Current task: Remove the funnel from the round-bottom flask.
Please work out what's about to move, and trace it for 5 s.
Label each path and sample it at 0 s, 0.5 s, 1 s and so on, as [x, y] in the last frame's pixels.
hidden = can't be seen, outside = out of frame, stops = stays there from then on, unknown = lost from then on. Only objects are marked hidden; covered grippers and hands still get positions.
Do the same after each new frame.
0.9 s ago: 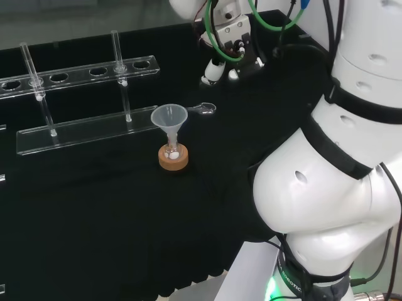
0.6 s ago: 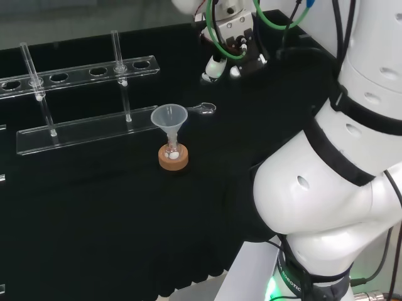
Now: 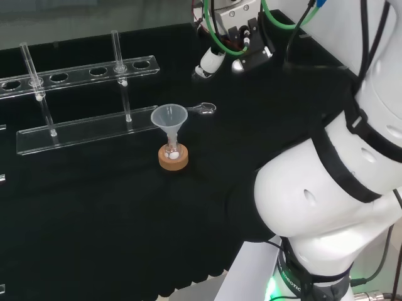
robot's hand: [199, 56] [184, 75] [173, 88] [164, 98] [160, 107] [155, 110] [155, 113] [159, 116] [158, 120] [163, 121] [171, 123]

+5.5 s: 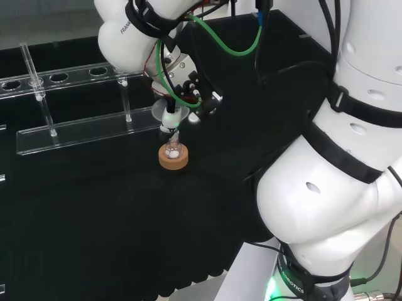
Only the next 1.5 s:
translucent plastic funnel: [171, 116] [169, 104] [167, 91] [165, 79]
small glass round-bottom flask: [173, 147] [176, 145] [179, 144] [182, 143]
robot's hand: [171, 116] [179, 112] [192, 99] [168, 81]

